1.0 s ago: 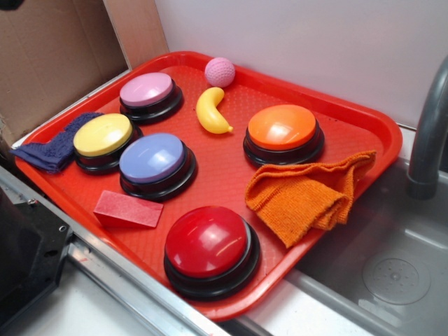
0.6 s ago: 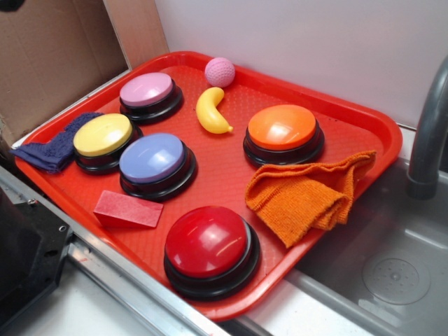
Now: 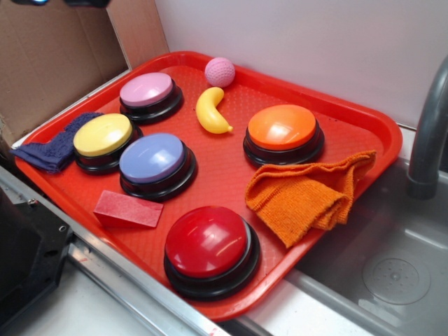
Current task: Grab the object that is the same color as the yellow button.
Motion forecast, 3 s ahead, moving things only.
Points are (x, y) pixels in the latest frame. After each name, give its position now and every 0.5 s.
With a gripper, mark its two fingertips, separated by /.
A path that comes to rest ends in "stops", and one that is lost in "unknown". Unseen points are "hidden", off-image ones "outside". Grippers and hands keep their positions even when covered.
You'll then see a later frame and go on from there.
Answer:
yellow toy banana: (211, 112) (211, 112) (211, 112) (211, 112) (209, 112) (199, 103) (181, 45)
robot's right gripper: (48, 2)/(97, 4) (117, 24)/(173, 18) (166, 66)/(219, 53) (183, 109)/(230, 94) (189, 123)/(229, 112) (191, 116)/(222, 112) (177, 57)/(208, 60)

